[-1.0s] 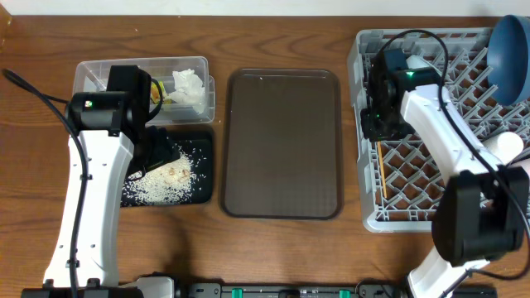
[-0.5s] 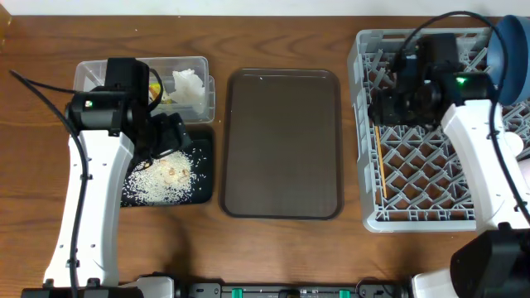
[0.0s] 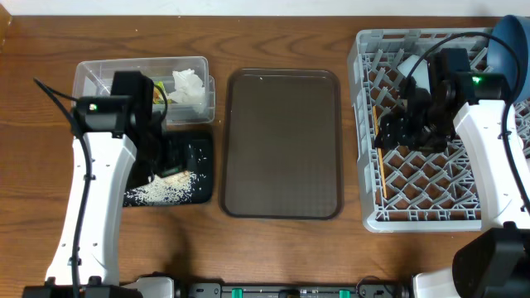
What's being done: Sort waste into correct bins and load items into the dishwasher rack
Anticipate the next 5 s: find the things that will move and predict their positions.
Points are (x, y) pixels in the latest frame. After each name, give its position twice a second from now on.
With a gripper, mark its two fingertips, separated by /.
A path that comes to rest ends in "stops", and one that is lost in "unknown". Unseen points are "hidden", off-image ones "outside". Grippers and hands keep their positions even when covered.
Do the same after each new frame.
robot's left gripper: (151, 184)/(194, 171) (159, 198)/(203, 192) (157, 199)/(202, 200) (157, 200)/(202, 200) (157, 200)/(202, 199) (157, 200)/(202, 200) (157, 200)/(202, 200) (157, 200)/(202, 200) (157, 200)/(202, 200) (157, 200)/(202, 200) (153, 195)/(199, 199)
robot's right gripper: (376, 146)/(408, 148) (378, 155)/(421, 152) (380, 192)/(424, 186) (379, 197)/(423, 192) (383, 197)/(428, 192) (385, 181)/(433, 172) (384, 165)/(435, 157) (381, 172)/(427, 166) stops

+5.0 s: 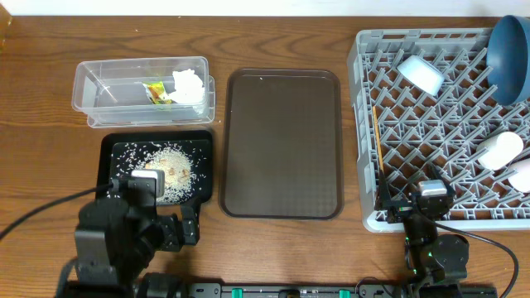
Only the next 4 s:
robot's left gripper: (153, 195)/(199, 199) (155, 183)/(200, 188) (150, 166)/(195, 167) (150, 169)/(194, 170) stops

